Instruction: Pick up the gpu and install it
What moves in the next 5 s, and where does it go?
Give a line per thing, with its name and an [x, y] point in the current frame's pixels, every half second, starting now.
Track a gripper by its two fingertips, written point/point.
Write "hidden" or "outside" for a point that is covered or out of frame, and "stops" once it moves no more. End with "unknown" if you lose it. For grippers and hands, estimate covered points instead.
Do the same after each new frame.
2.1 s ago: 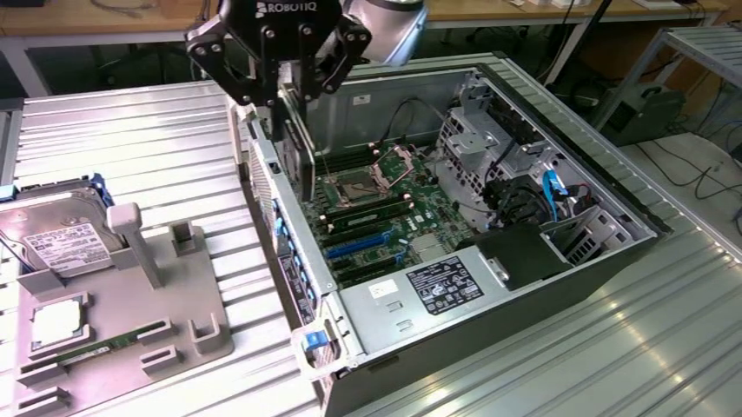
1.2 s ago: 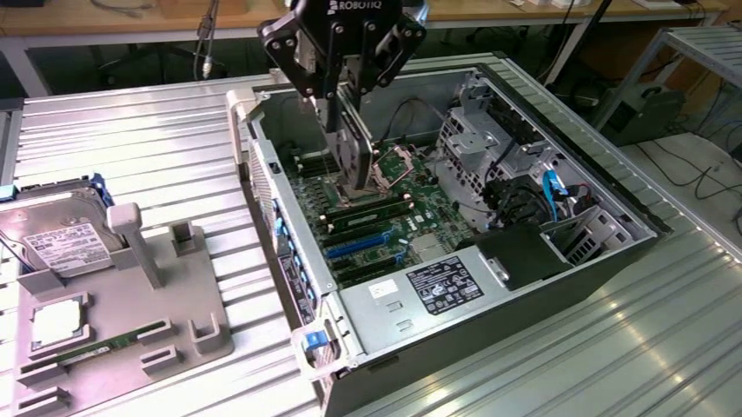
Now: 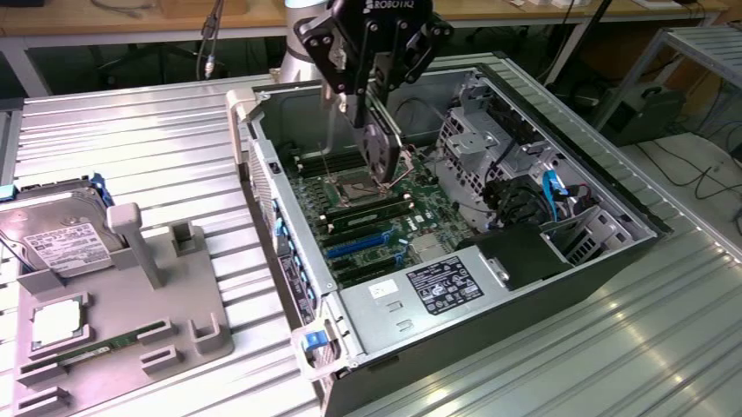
graphics card: [372, 127] [383, 125] [393, 122] [402, 120] [412, 118] [423, 116] [431, 114] stops
gripper: [375, 118]/[359, 121] [386, 116]/[370, 119] [396, 115]/[380, 117] [403, 113]/[388, 116] [412, 112]/[398, 114] [424, 110]/[409, 113] [434, 108]/[420, 111] stops

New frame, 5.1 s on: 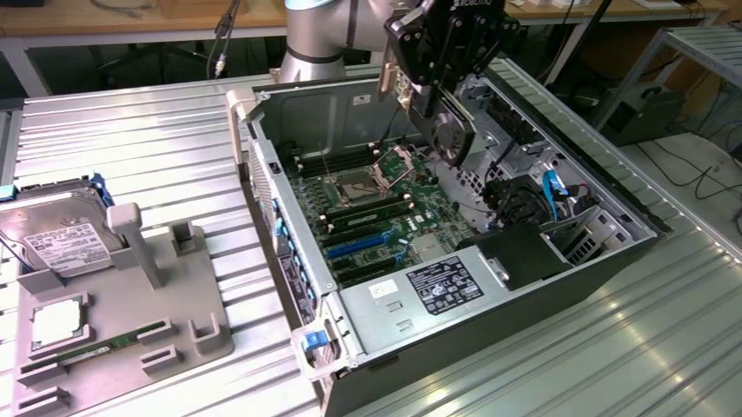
graphics card: [436, 112] [434, 111] [432, 109] [430, 108] [427, 106] [426, 105] [424, 104] stops

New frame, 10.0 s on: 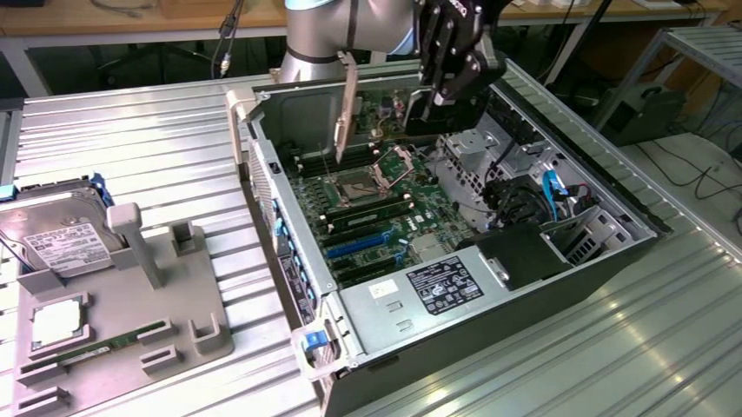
graphics card: [410, 110] [410, 112] [409, 113] [408, 118] [406, 126] [403, 136] [399, 140] [394, 145] [389, 149] [386, 155] [381, 161]
gripper: [424, 106]/[431, 116] [424, 107]/[431, 117] [424, 109]/[432, 119] [423, 114]/[430, 125] [420, 120]/[428, 130] [417, 129]/[425, 139] [413, 133]/[421, 144] [409, 136]/[416, 146] [403, 142]/[410, 152] [401, 147]/[408, 157] [396, 154]/[403, 164]

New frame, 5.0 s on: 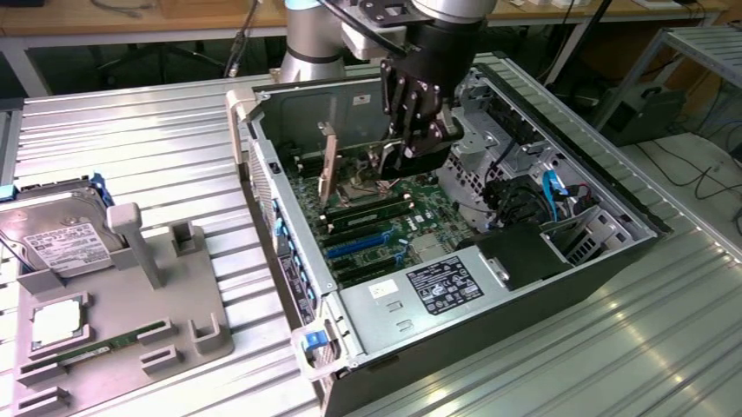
graphics card: [381, 161] [379, 165] [376, 169] [374, 172] [372, 175] [370, 178] [367, 184] [363, 189] [360, 195] [358, 199] [359, 203]
gripper: [396, 154]/[403, 164] [395, 159]/[401, 169] [392, 161]/[398, 171] [389, 163]/[395, 173] [383, 168]/[389, 178] [381, 173]/[387, 183] [377, 178]/[383, 188] [372, 185]/[377, 195] [371, 191]/[376, 201] [371, 195]/[377, 205] [371, 198]/[377, 208]

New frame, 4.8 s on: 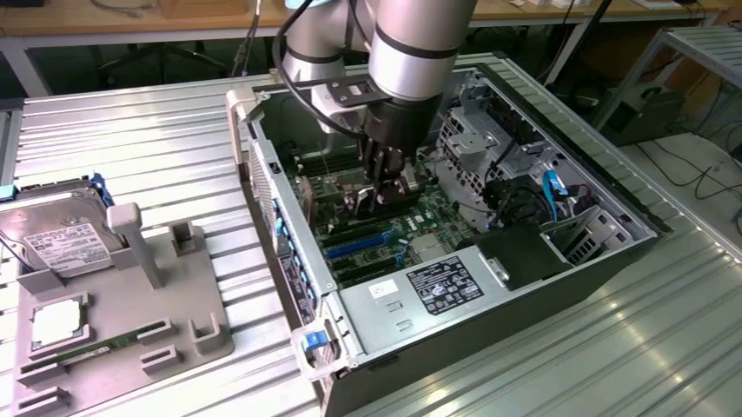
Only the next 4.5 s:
graphics card: [358, 202] [359, 205] [360, 208] [361, 211] [361, 216] [361, 219] [359, 222] stops
gripper: [371, 197]/[376, 207] [371, 200]/[376, 210] [371, 204]/[376, 214] [371, 208]/[377, 219] [372, 211]/[377, 221] [371, 213]/[376, 223] stops

